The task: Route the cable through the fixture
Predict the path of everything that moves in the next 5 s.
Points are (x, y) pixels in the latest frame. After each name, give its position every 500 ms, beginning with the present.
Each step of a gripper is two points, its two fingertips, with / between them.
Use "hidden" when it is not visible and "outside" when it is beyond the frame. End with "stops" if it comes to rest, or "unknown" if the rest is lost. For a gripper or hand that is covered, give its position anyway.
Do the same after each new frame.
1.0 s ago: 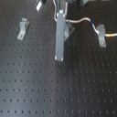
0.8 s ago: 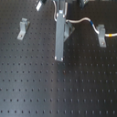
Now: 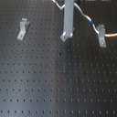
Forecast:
white cable with colored bands: (86, 16) (87, 17) (86, 18) (85, 20) (85, 22) (85, 22) (85, 22) (85, 22) (87, 21) (86, 22) (87, 23)
robot gripper: (69, 7)/(69, 4) (71, 11)/(71, 9) (70, 12)/(71, 10) (70, 17)/(72, 14) (68, 21)/(70, 19) (65, 21)/(67, 19) (64, 20)/(66, 18) (65, 20)/(68, 18) (65, 22)/(67, 20) (64, 22)/(67, 20) (65, 25)/(67, 23)

